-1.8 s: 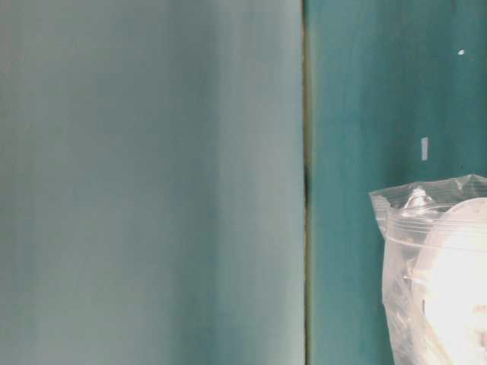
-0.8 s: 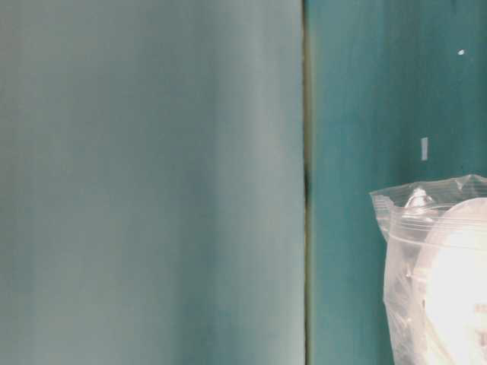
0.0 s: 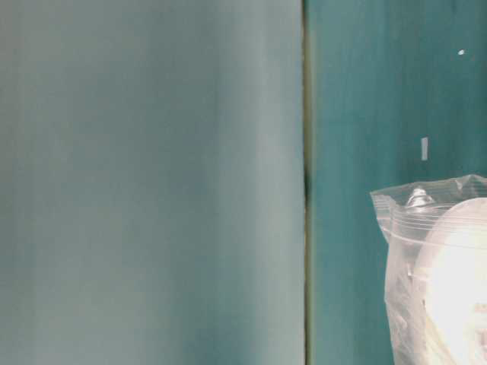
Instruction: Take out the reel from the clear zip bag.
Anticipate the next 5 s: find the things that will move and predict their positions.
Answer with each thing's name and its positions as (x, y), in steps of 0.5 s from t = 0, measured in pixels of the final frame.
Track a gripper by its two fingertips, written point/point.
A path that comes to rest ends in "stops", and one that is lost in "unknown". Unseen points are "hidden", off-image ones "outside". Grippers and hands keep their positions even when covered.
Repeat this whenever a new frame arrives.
black robot gripper: outside outside outside outside outside outside (250, 11)/(278, 6) (295, 57)/(328, 37) (362, 130)/(400, 91) (408, 197)/(440, 153) (426, 218)/(455, 173)

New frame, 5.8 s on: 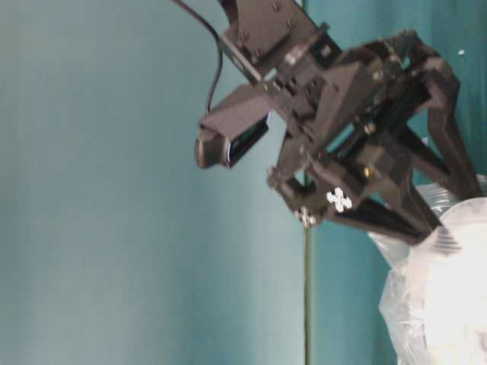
white component reel: (454, 284) (455, 288) (455, 291) (455, 278) (456, 233) (456, 178) (453, 131) (451, 101) (449, 75) (449, 66) (449, 68)
black robot gripper: (455, 249)/(479, 204) (463, 242)/(481, 210) (471, 234)/(483, 215) (475, 203)/(483, 191) (471, 134)/(478, 119) (465, 69)/(471, 54) (462, 35)/(467, 19) outside outside outside outside

